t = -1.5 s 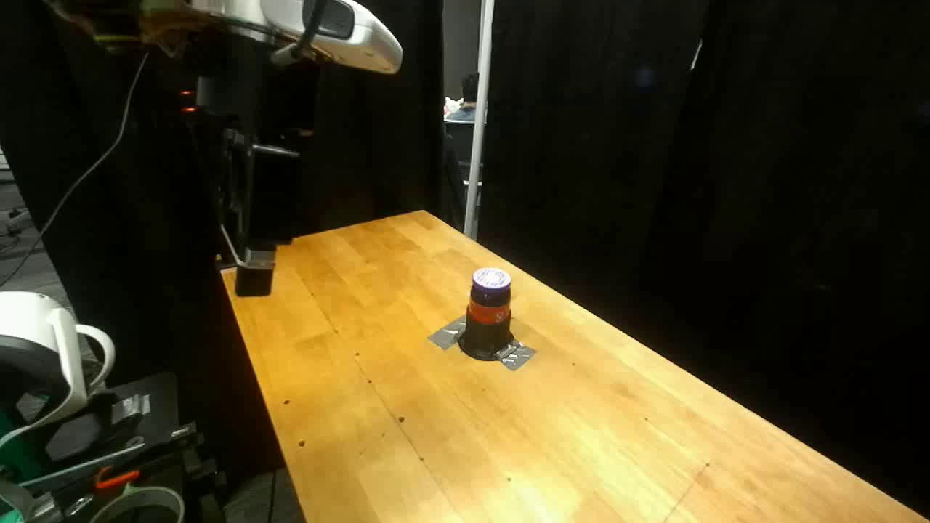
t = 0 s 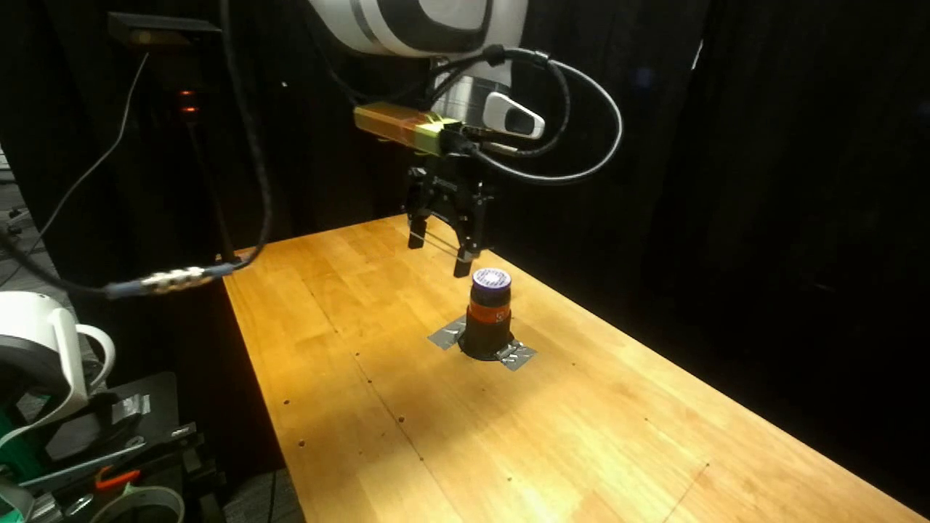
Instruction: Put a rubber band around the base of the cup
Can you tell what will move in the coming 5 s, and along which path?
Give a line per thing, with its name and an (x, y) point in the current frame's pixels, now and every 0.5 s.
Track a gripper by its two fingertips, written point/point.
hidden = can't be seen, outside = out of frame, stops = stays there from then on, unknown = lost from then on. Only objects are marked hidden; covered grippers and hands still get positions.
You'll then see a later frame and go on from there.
thin rubber band: (437, 244) (483, 253) (502, 264) (501, 273) (488, 280) (477, 286) (478, 291) (482, 303) (486, 305) (489, 308) (489, 313)
gripper: (459, 276)/(416, 250) (506, 280)/(465, 258) (528, 283)/(487, 263) (522, 296)/(483, 275) (506, 305)/(467, 282) (490, 310)/(450, 287) (492, 314)/(450, 291) (504, 322)/(460, 305) (490, 324)/(460, 315) (461, 328)/(454, 326) (426, 311)/(420, 309)

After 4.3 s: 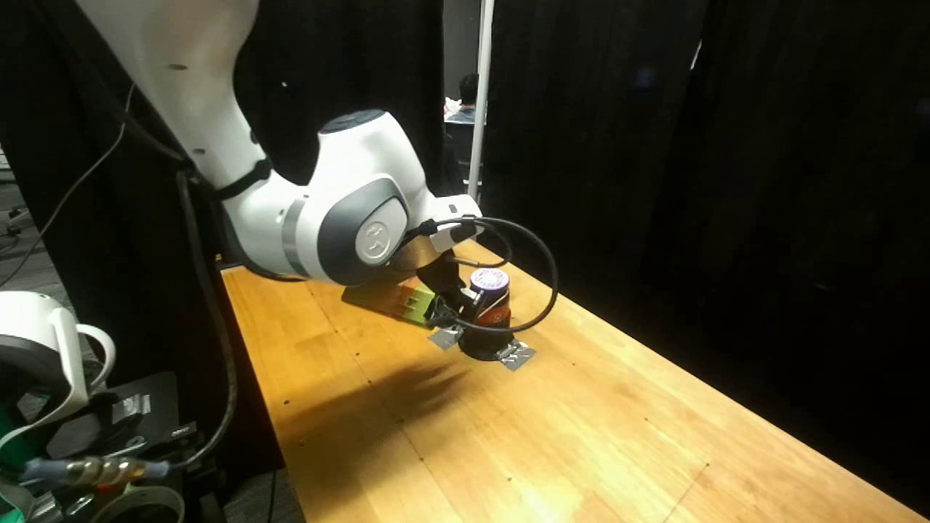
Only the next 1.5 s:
gripper: (470, 328)/(454, 323) (455, 321)/(449, 319) (413, 303)/(407, 302) (423, 233)/(418, 233)

